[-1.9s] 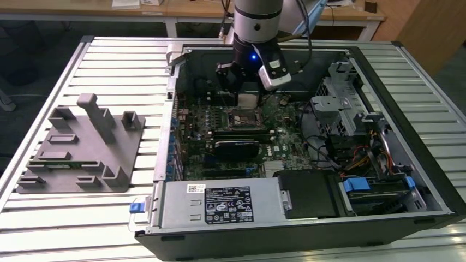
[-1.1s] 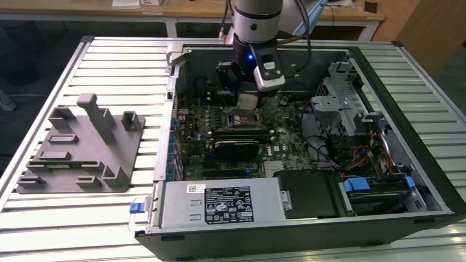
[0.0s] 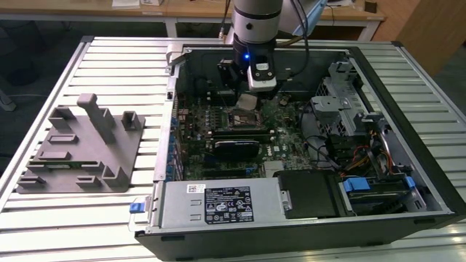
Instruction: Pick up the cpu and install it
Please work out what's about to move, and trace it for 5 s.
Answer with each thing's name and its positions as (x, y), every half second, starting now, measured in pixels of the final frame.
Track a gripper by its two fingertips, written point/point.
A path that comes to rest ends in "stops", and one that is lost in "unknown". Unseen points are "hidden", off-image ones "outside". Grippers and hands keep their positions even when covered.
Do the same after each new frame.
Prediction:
gripper: (257, 107)/(239, 101) (256, 108)/(239, 101) (256, 109)/(240, 101) (256, 110)/(240, 101) (255, 110)/(241, 100) (254, 111)/(241, 100) (254, 112)/(242, 100) (253, 112)/(243, 100) stops

